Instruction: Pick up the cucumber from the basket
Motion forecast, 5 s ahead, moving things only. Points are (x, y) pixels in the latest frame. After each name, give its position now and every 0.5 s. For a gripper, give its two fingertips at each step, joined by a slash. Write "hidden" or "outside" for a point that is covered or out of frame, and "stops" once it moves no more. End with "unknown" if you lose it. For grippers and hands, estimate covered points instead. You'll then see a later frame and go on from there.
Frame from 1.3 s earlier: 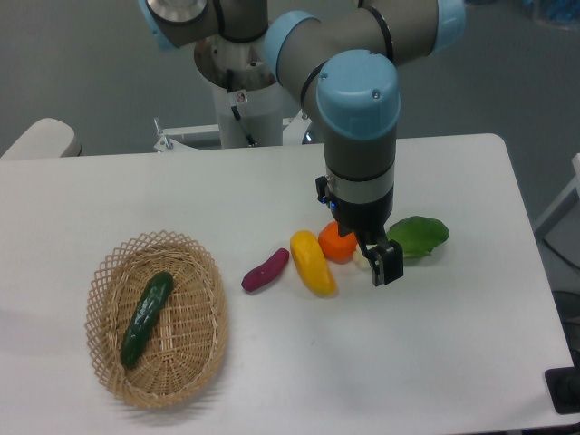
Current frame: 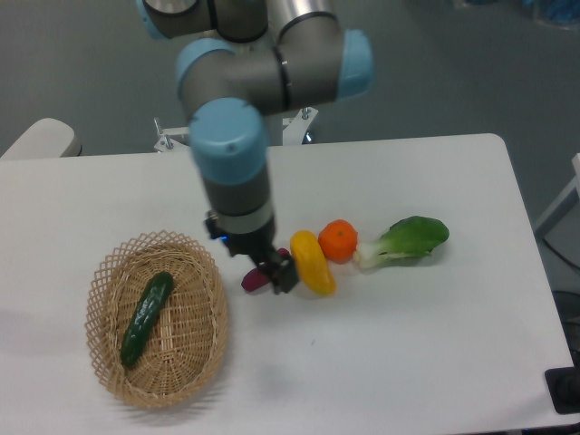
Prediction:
dark green cucumber: (146, 319) (146, 319) (146, 319) (146, 319) (146, 319) (146, 319) (146, 319) (144, 319) (142, 319) (157, 326) (217, 332)
gripper: (282, 288)/(241, 254) (216, 288)/(169, 266) (186, 306)/(138, 290) (175, 313)/(129, 296) (171, 317)/(127, 299) (167, 317)/(130, 301) (163, 316)/(128, 301) (157, 314)/(133, 304) (153, 314)/(136, 307) (152, 317)/(139, 309) (229, 330)/(214, 320)

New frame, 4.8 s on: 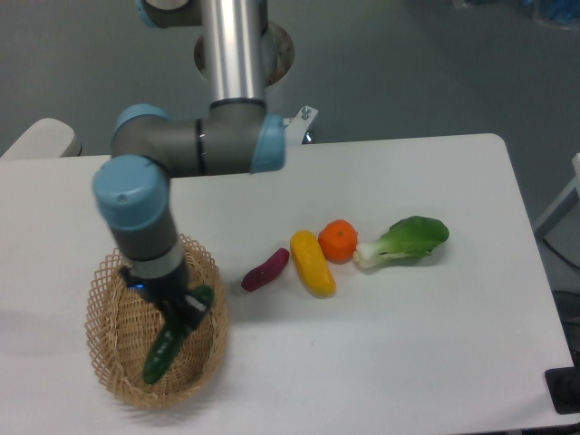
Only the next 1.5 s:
dark green cucumber: (177, 334) (266, 331) (301, 327) (335, 323)
gripper: (186, 330)/(171, 321) (281, 326)/(266, 316) (336, 322)/(321, 310) (356, 320)/(342, 307)

